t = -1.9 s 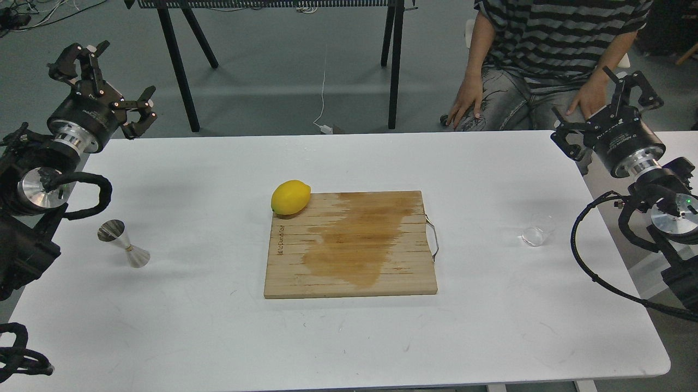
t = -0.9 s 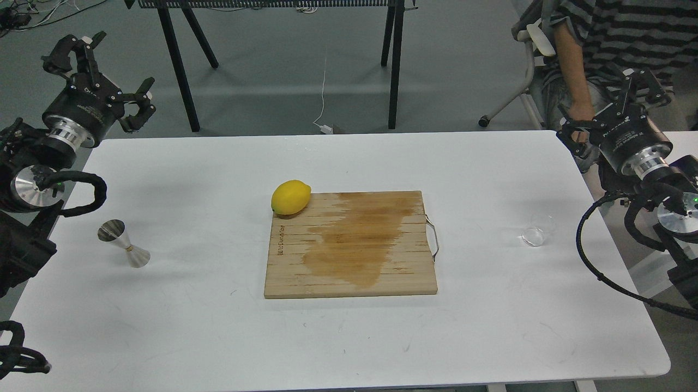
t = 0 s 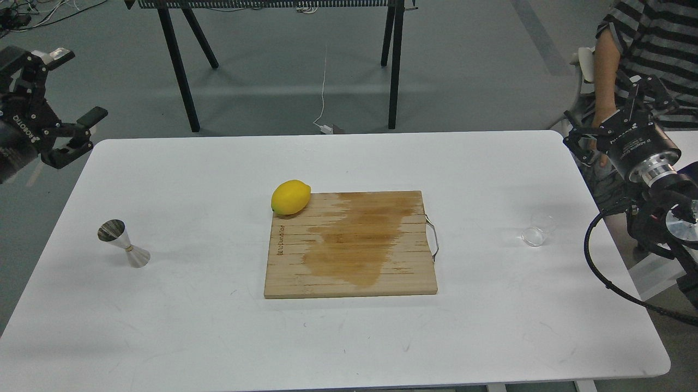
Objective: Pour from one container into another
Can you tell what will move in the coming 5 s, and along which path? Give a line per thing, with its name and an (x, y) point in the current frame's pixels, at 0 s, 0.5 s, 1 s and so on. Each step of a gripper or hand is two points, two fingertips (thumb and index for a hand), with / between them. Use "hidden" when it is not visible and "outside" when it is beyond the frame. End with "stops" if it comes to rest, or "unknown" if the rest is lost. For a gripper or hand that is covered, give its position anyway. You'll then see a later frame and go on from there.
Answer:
steel jigger: (124, 243) (124, 243) (124, 243) (124, 243) (124, 243) (124, 243) (124, 243) (122, 242) (125, 228) (153, 161) (247, 119)
human hand on the left: (614, 147)/(602, 163) (619, 132)/(607, 148) (624, 116)/(611, 132) (627, 109)/(615, 125) outside (638, 96)/(623, 109) outside outside outside outside outside
robot's left gripper: (71, 65)/(99, 117) (96, 166)/(86, 203) (97, 233)/(62, 247) (123, 255)/(84, 254) (128, 254)/(87, 254) (140, 245)/(101, 246) (149, 243)/(116, 243) (135, 241)/(129, 241) (135, 235)/(135, 235) (160, 156)/(160, 156) (278, 125)/(278, 125)
robot's right gripper: (620, 73)/(571, 110) (619, 76)/(571, 113) (620, 75)/(571, 112) (622, 73)/(573, 110) (625, 70)/(575, 107) (629, 69)/(579, 106) (631, 69)/(580, 106) (630, 69)/(580, 106) (630, 68)/(580, 105) (633, 70)/(583, 106) (650, 83)/(600, 118)

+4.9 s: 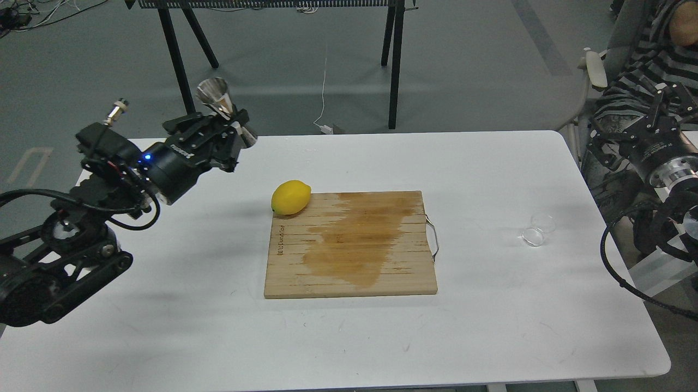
steel jigger: (226, 110) (352, 166) (380, 199) (370, 212) (363, 224) (357, 237) stops
robot's left gripper: (250, 117)/(250, 117) (383, 171)/(383, 171) (383, 201)/(383, 201) (377, 213)/(376, 212) (374, 236)/(372, 234) (380, 244)/(362, 228) (389, 252)/(359, 224) (389, 255)/(359, 226) (397, 255)/(367, 225) (400, 253)/(370, 223) (394, 249)/(363, 220)
robot's right gripper: (647, 81)/(597, 116) (656, 87)/(607, 121) (653, 85)/(604, 120) (654, 84)/(605, 119) (658, 85)/(609, 120) (659, 87)/(609, 121) (659, 84)/(610, 119) (667, 81)/(617, 117) stops

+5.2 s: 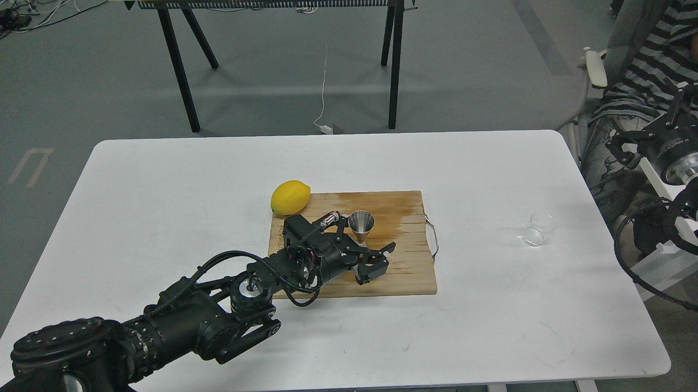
robot's left gripper: (394, 249)/(364, 220) (383, 248)/(353, 219) (364, 249)/(334, 220) (318, 223)/(287, 196) (230, 108)/(202, 122) (152, 51)/(172, 95) (141, 51)/(167, 95) (139, 51)/(166, 95) (128, 49)/(156, 93) (114, 47)/(143, 92) (113, 47)/(142, 92)
robot's right gripper: (668, 80)/(617, 116) (669, 80)/(618, 115) (670, 80)/(619, 115) (670, 78)/(618, 114) (662, 76)/(611, 112) (609, 70)/(574, 116) (630, 80)/(614, 132) (673, 126)/(624, 170) (657, 192)/(599, 209) (638, 225)/(583, 225) (612, 237)/(561, 236)

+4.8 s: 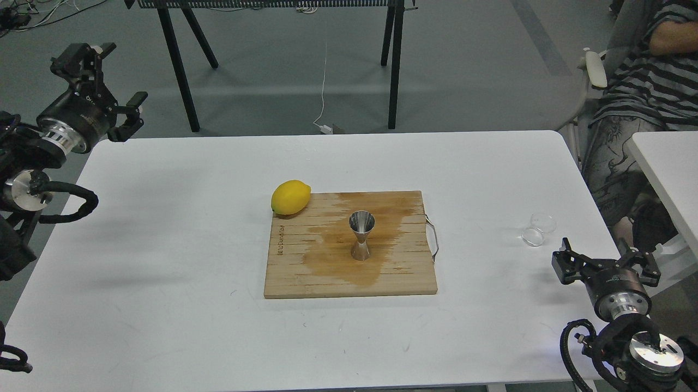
small clear glass cup: (537, 231) (537, 231) (537, 231) (537, 231) (537, 230) (532, 228) (513, 210) (474, 160) (424, 146) (404, 160) (399, 172)
robot's left gripper: (113, 47)/(142, 92) (113, 47)/(142, 92) (114, 48)/(143, 93) (112, 49)/(141, 93) (105, 49)/(135, 93) (97, 47)/(129, 92) (90, 45)/(123, 90) (89, 43)/(122, 88) (85, 41)/(120, 86) (69, 37)/(105, 83) (65, 36)/(101, 82)
robot's right gripper: (622, 241)/(569, 240) (593, 229)/(544, 230) (574, 231)/(527, 232) (559, 231)/(515, 233) (554, 225)/(514, 228) (532, 224)/(525, 225) (514, 210)/(513, 211) (479, 140)/(479, 141) (417, 137)/(416, 138) (395, 151)/(395, 152) (399, 171)/(399, 172)

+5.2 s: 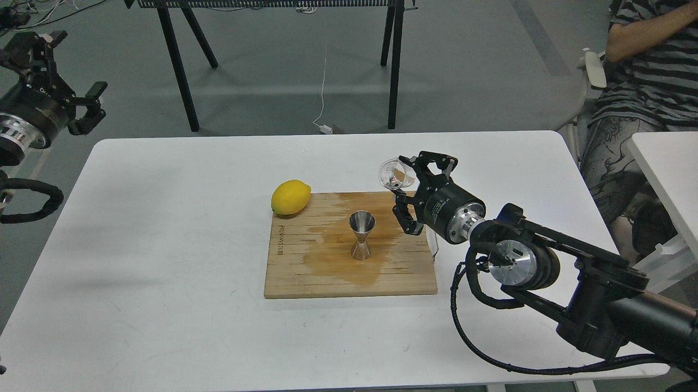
small clear glass cup: (397, 175) (384, 181) (382, 183) (377, 188) (372, 193) (370, 195) (370, 194) (368, 194) stops
human hand on the left: outside outside outside outside (691, 71)/(697, 84) (690, 81)/(697, 94) (689, 90)/(696, 103) (688, 94)/(696, 107) (688, 94)/(696, 107) (688, 94)/(696, 107) (690, 87)/(697, 101)
human hand on the right: outside outside outside outside (689, 79)/(674, 90) (686, 88)/(669, 99) (685, 93)/(667, 105) (685, 95)/(666, 108) (685, 95)/(666, 108) (685, 95)/(666, 108) (687, 91)/(671, 103)
robot's right gripper: (396, 169)/(396, 170) (384, 173)/(384, 174) (382, 175)/(382, 175) (377, 179)/(377, 179) (372, 183)/(372, 184) (370, 187)/(370, 188) (373, 182)/(373, 183) (369, 181)/(369, 182) stops

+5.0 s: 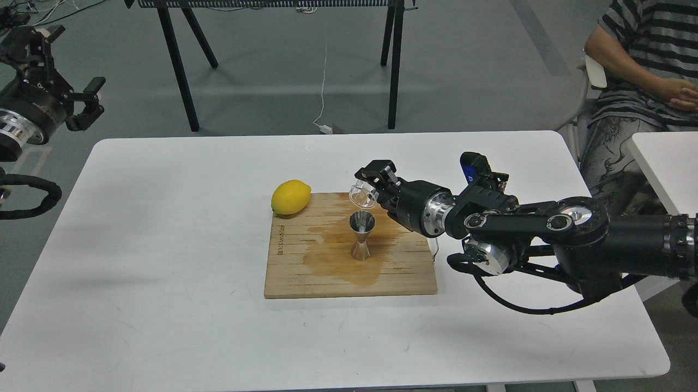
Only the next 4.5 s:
small clear glass cup: (364, 195) (379, 167) (516, 128) (552, 180) (550, 208) (538, 221) (530, 229) (525, 233) stops
human hand on the left: (690, 87)/(697, 101) (688, 94)/(696, 108) (688, 94)/(696, 108) (688, 94)/(696, 108) (688, 94)/(696, 108) outside outside outside (671, 99)/(667, 114) (617, 79)/(607, 87)
human hand on the right: (687, 90)/(671, 102) (685, 96)/(668, 108) (685, 96)/(667, 108) (685, 96)/(667, 108) (685, 96)/(667, 108) outside outside outside outside (636, 84)/(637, 95)
robot's right gripper: (365, 181)/(365, 182) (385, 151)/(385, 152) (508, 122)/(507, 123) (561, 179)/(560, 179) (546, 205)/(544, 205) (541, 217)/(527, 217) (553, 231)/(510, 230) (546, 223)/(502, 222) (603, 159)/(550, 166) (557, 71)/(512, 109)

